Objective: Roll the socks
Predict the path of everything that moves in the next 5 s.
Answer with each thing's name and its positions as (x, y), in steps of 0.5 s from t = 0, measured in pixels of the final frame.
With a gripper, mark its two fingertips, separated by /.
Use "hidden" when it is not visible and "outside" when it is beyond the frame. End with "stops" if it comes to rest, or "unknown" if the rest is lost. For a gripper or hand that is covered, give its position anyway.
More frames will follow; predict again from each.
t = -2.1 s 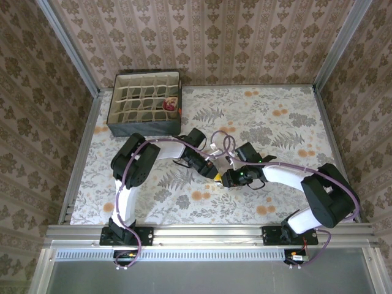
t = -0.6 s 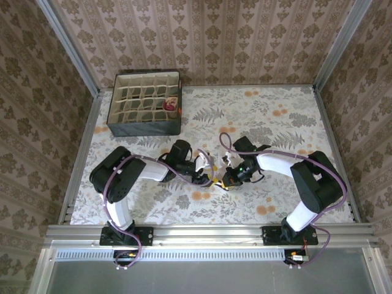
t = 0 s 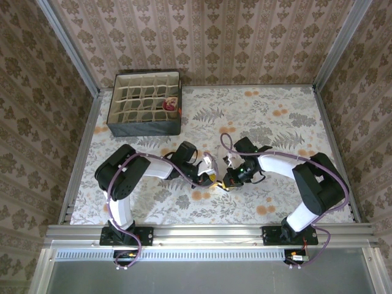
robot's left gripper: (217, 183)/(217, 183) (219, 179)/(219, 179) (218, 181)/(218, 181) (214, 173)/(214, 180) (214, 179)/(212, 185) (216, 178)/(214, 184) (221, 175)/(218, 183) (221, 179)/(221, 179) (220, 180)/(220, 180) (221, 182)/(221, 182) (219, 179)/(219, 179)
robot's right gripper: (224, 187)/(224, 187) (224, 185)/(231, 184) (231, 185)/(231, 185) (228, 183)/(228, 183) (227, 184)/(227, 184) (226, 185)/(226, 185) (226, 185)/(226, 185) (229, 184)/(235, 185) (231, 177)/(233, 177) (224, 175)/(230, 176) (222, 183)/(226, 183)

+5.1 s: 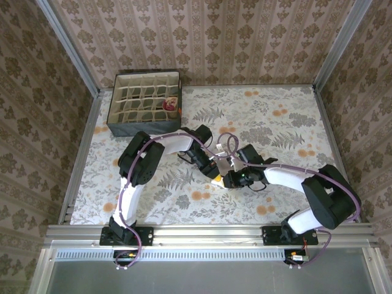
robot's left gripper: (219, 179)/(219, 179) (214, 176)/(215, 179) (213, 178)/(213, 185) (217, 178)/(215, 185) (220, 177)/(217, 184) (220, 180)/(220, 180) (221, 185)/(221, 185) (221, 186)/(221, 186) (220, 185)/(220, 185) (220, 183)/(220, 183) (219, 180)/(219, 181)
robot's right gripper: (224, 185)/(225, 184) (225, 183)/(225, 183) (224, 184)/(225, 184) (224, 184)/(225, 184) (224, 184)/(225, 184) (226, 183)/(228, 184) (235, 175)/(239, 176) (229, 177)/(232, 179) (223, 183)/(228, 183) (223, 182)/(229, 182) (226, 179)/(226, 179)

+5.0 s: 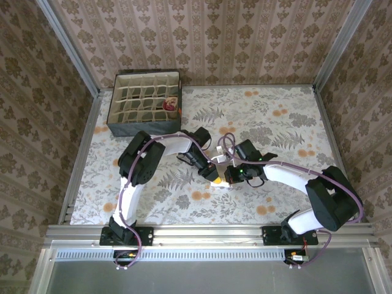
robot's left gripper: (219, 180)/(219, 181) (216, 175)/(216, 179) (212, 174)/(212, 181) (216, 171)/(215, 180) (216, 172)/(214, 180) (218, 176)/(216, 183) (217, 179)/(217, 180) (215, 179)/(215, 180) (215, 179)/(215, 180) (216, 183)/(216, 183) (213, 184)/(213, 184)
robot's right gripper: (226, 179)/(226, 179) (224, 179)/(224, 179) (223, 179)/(223, 179) (223, 179)/(223, 179) (222, 179)/(222, 179) (222, 179)/(222, 179) (223, 179)/(226, 179) (225, 179)/(227, 179) (226, 168)/(227, 168) (211, 164)/(212, 164) (213, 164)/(213, 164)

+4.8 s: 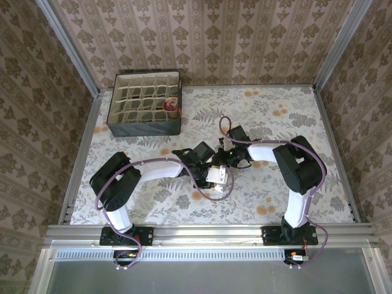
robot's left gripper: (214, 183)/(214, 184) (214, 183)/(215, 184) (214, 180)/(215, 181) (215, 179)/(215, 179) (215, 178)/(215, 179) (212, 175)/(213, 179) (207, 166)/(208, 175) (212, 177)/(210, 186) (213, 177)/(213, 179) (214, 179)/(214, 179) (211, 181)/(211, 181)
robot's right gripper: (213, 164)/(213, 164) (213, 164)/(214, 164) (217, 163)/(218, 163) (222, 161)/(226, 164) (220, 177)/(225, 179) (220, 177)/(220, 177) (220, 178)/(221, 178) (220, 178)/(221, 178) (221, 178)/(221, 178) (221, 163)/(224, 164) (212, 169)/(214, 169)

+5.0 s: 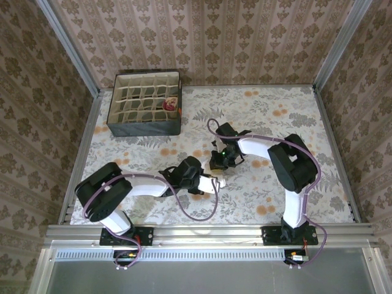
robot's right gripper: (212, 169)/(214, 169) (213, 169)/(214, 169) (222, 155)/(227, 156) (220, 174)/(227, 174) (220, 175)/(220, 176) (220, 177)/(220, 177) (219, 177)/(219, 177) (219, 177)/(220, 177) (218, 161)/(223, 162) (202, 172)/(204, 172) (206, 178)/(208, 178)

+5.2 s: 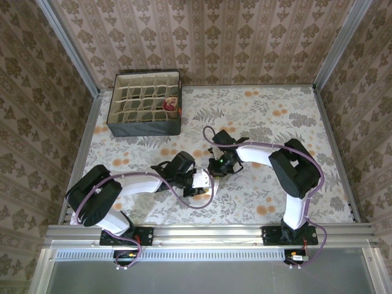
white sock with black stripes: (211, 183) (212, 186) (214, 189) (214, 189) (214, 190) (214, 189) (217, 189) (217, 189) stops
robot's left gripper: (207, 188)/(207, 189) (208, 193)/(208, 194) (210, 195)/(210, 196) (211, 196)/(211, 197) (210, 197)/(210, 198) (212, 194)/(212, 195) (216, 192)/(216, 193) (216, 191)/(216, 192) (215, 190)/(215, 191) (208, 183)/(209, 189) (206, 182)/(206, 192)
robot's right gripper: (210, 176)/(212, 176) (212, 175)/(213, 175) (214, 174)/(220, 174) (213, 184)/(216, 184) (215, 182)/(215, 182) (219, 178)/(219, 178) (225, 168)/(235, 168) (225, 182)/(235, 184) (221, 184)/(222, 184) stops

